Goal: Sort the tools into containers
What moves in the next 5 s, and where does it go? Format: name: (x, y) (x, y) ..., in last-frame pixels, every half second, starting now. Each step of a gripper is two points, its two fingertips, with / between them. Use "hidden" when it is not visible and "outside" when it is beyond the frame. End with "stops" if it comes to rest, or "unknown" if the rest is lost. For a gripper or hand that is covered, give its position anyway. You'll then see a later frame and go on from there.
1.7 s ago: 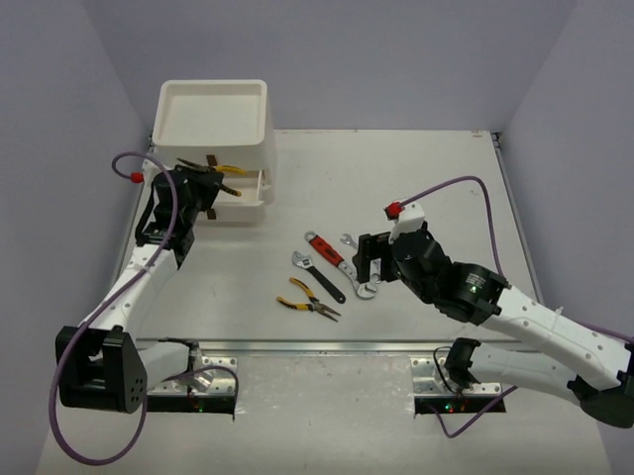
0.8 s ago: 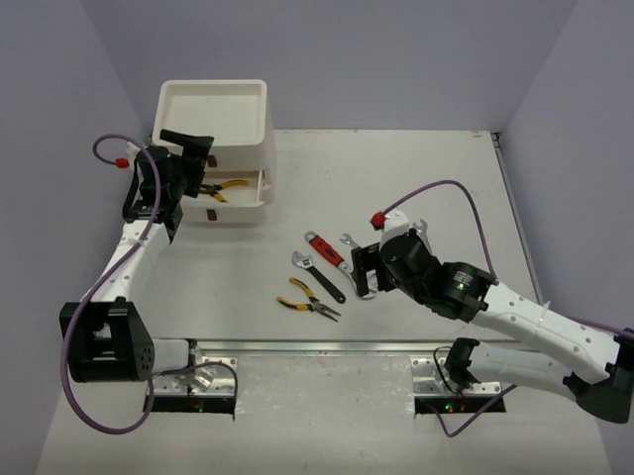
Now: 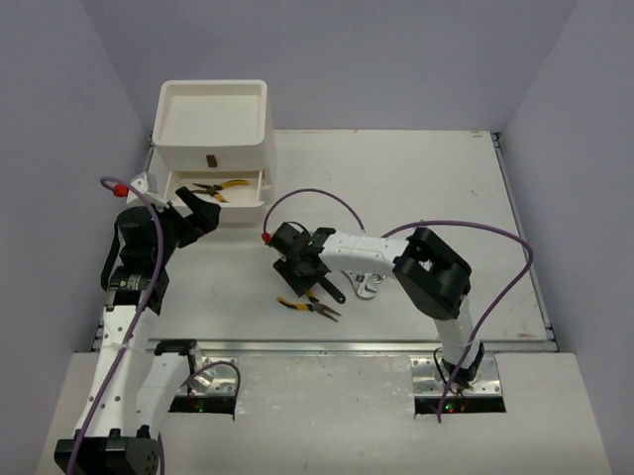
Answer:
yellow and black long-nose pliers: (308, 301) (312, 287) (325, 260) (328, 252) (320, 244) (229, 185) (210, 195) stops
robot's left gripper: (186, 219)/(216, 206) (194, 220)/(225, 211) (269, 250)/(286, 254) (307, 237)/(321, 242) (318, 236)/(320, 237) (213, 180)/(214, 178) (186, 192)/(187, 177) (169, 186)/(172, 159) (208, 228)/(208, 228) (215, 225)/(215, 225) (218, 216)/(218, 216)
robot's right gripper: (299, 292)/(310, 282) (306, 286)/(307, 286) (339, 233)/(339, 233) (335, 238)/(335, 238) (326, 238)/(342, 237) (360, 227)/(395, 228) (367, 241)/(402, 240) (365, 244)/(400, 243) (366, 250)/(401, 248) (368, 254)/(403, 250) (368, 255)/(402, 251)

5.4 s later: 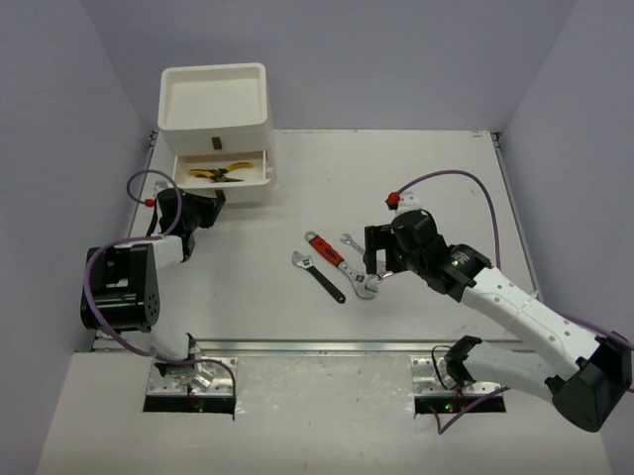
yellow-handled pliers: (224, 172) (223, 165) (225, 147) hidden hidden hidden hidden hidden hidden hidden hidden
yellow and black long-nose pliers: (214, 175) (212, 168) (211, 148) hidden hidden hidden hidden hidden hidden hidden hidden
white middle drawer: (221, 176) (220, 170) (221, 156) (220, 149) stops
robot's left gripper: (222, 199)/(222, 199) (219, 191)/(219, 191) (219, 162)/(219, 162) (220, 143)/(220, 143) (220, 155)/(222, 149) (200, 173)/(213, 150) (198, 201)/(215, 177) (198, 208)/(216, 184) (196, 211)/(215, 185) (201, 198)/(220, 171) (213, 197)/(228, 172)
robot's right gripper: (366, 257)/(400, 251) (362, 260)/(396, 253) (355, 264)/(388, 257) (354, 266)/(387, 258) (355, 264)/(388, 256) (366, 263)/(400, 256) (367, 264)/(401, 258) stops

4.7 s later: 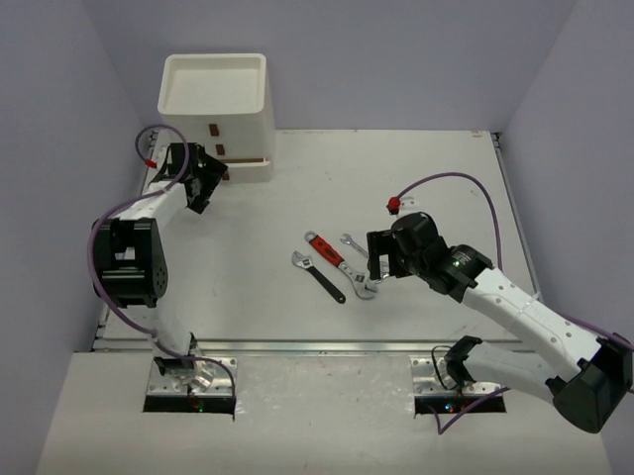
white middle drawer: (220, 148) (220, 148) (220, 148) (220, 148) (218, 151) (218, 157) stops
white bottom drawer: (226, 170) (226, 170) (226, 170) (226, 170) (221, 183) (220, 194) stops
robot's left gripper: (208, 199)/(225, 173) (214, 185)/(227, 159) (215, 185)/(226, 162) (214, 182)/(222, 165) (212, 190)/(214, 186) (211, 208)/(213, 203) (213, 221)/(227, 193) (182, 203)/(206, 183) (184, 226)/(215, 214) (188, 231)/(219, 220) (222, 244)/(245, 234)
robot's right gripper: (370, 264)/(404, 258) (371, 267)/(405, 260) (370, 266)/(404, 259) (370, 266)/(404, 258) (371, 265)/(405, 258) (371, 266)/(405, 259) (364, 268)/(397, 257) (359, 252)/(380, 241) (362, 251)/(367, 248) (368, 249)/(369, 249) (374, 244)/(374, 244)

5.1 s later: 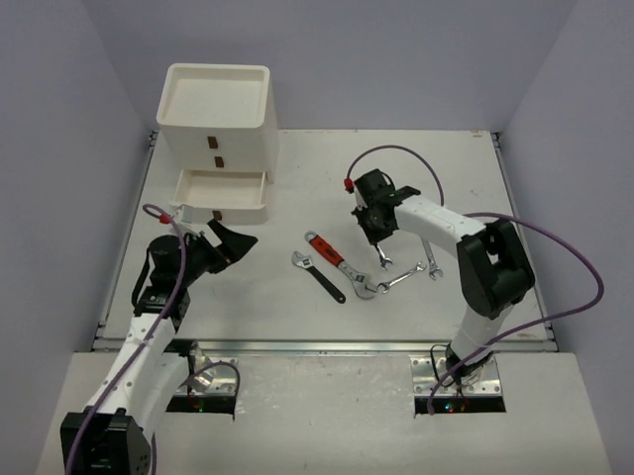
small silver open-end wrench: (375, 244) (338, 249) (328, 255) (299, 234) (235, 184) (222, 184) (225, 199) stops
long silver open-end wrench: (428, 249) (428, 249) (428, 249) hidden (428, 249) (427, 249) (426, 249) (426, 249) (420, 244) (402, 237) (352, 239)
robot's left gripper: (236, 249)/(257, 240) (292, 244)/(306, 242) (311, 233)/(319, 231) (322, 227)/(322, 227) (207, 164)/(207, 164) (204, 188)/(213, 161) (203, 193)/(218, 172) (241, 235)/(262, 223) (251, 238)/(270, 227) (287, 241)/(305, 233) (324, 219)/(339, 217)
robot's right gripper: (373, 240)/(373, 240) (334, 244)/(334, 244) (325, 251)/(325, 251) (315, 253)/(326, 245) (369, 242)/(403, 233) (394, 244)/(429, 243) (411, 248)/(434, 249) (419, 245)/(428, 246) (420, 244)/(421, 244) (411, 229)/(412, 229) (349, 233)/(350, 233)

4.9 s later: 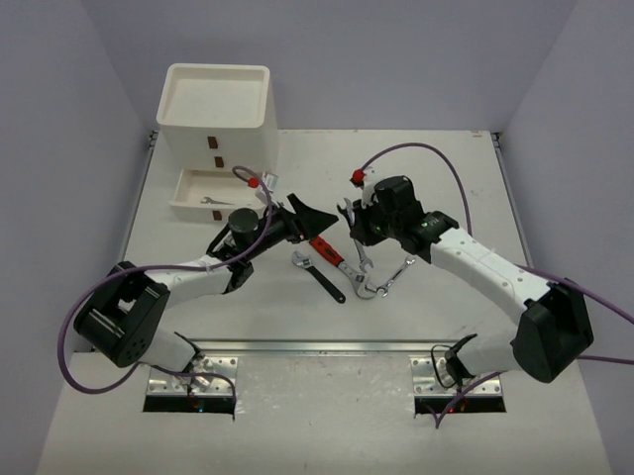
long silver open-end wrench: (356, 237) (338, 247) (299, 227) (256, 204) (222, 187) (230, 194) stops
shiny silver open-end wrench: (396, 276) (396, 276) (396, 276) (396, 276) (396, 276) (396, 276) (396, 276) (395, 274) (398, 273) (402, 266) (381, 254)
robot's left gripper: (323, 220)/(338, 218) (331, 220)/(338, 219) (307, 200)/(307, 200) (192, 161)/(193, 158) (191, 176)/(197, 146) (172, 168)/(184, 137) (198, 195)/(217, 174) (206, 201)/(226, 183) (237, 215)/(256, 200) (285, 230)/(306, 219) (340, 238)/(355, 233)
robot's right gripper: (353, 232)/(355, 231) (334, 244)/(335, 243) (325, 241)/(354, 227) (357, 257)/(389, 247) (372, 255)/(407, 257) (383, 258)/(411, 270) (390, 278)/(401, 283) (389, 278)/(393, 280) (393, 275)/(393, 275) (403, 270)/(403, 270) (383, 260)/(383, 260)

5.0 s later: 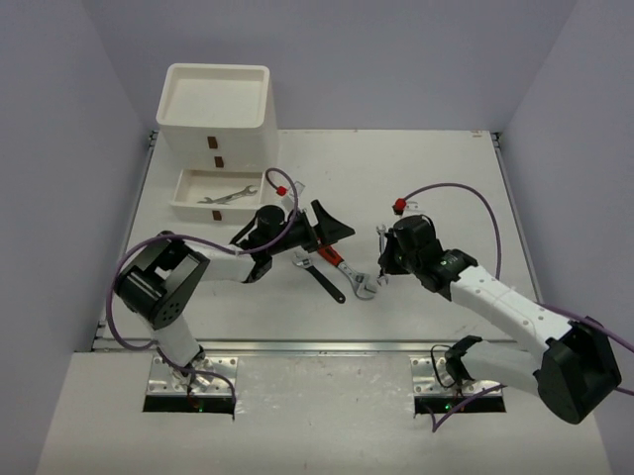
white bottom drawer: (220, 197) (220, 197) (220, 197) (220, 197) (220, 197) (220, 197) (223, 189) (225, 183) (226, 179) stops
small silver open-end wrench: (224, 203) (224, 203) (224, 203) (224, 203) (224, 203) (224, 203) (227, 188) hidden hidden hidden hidden
long silver open-end wrench: (232, 196) (232, 196) (232, 196) (231, 195) (231, 194) (231, 194) (233, 182) hidden hidden hidden hidden
shiny silver open-end wrench: (381, 254) (372, 249) (308, 215) (231, 182) (233, 201) (234, 200) (238, 186) hidden hidden hidden hidden
robot's left gripper: (340, 238)/(355, 233) (375, 233)/(382, 232) (339, 205)/(339, 205) (209, 169)/(210, 164) (195, 181)/(200, 152) (207, 243)/(208, 240) (228, 211)/(228, 211) (237, 180)/(237, 180) (232, 201)/(238, 181) (240, 220)/(258, 204) (221, 233)/(245, 219)
robot's right gripper: (383, 260)/(383, 260) (370, 254)/(370, 254) (369, 253)/(403, 248) (377, 259)/(412, 255) (377, 262)/(411, 257) (375, 265)/(409, 260) (373, 266)/(407, 261) (366, 272)/(398, 266) (351, 270)/(375, 261) (343, 276)/(365, 264) (315, 279)/(331, 266)

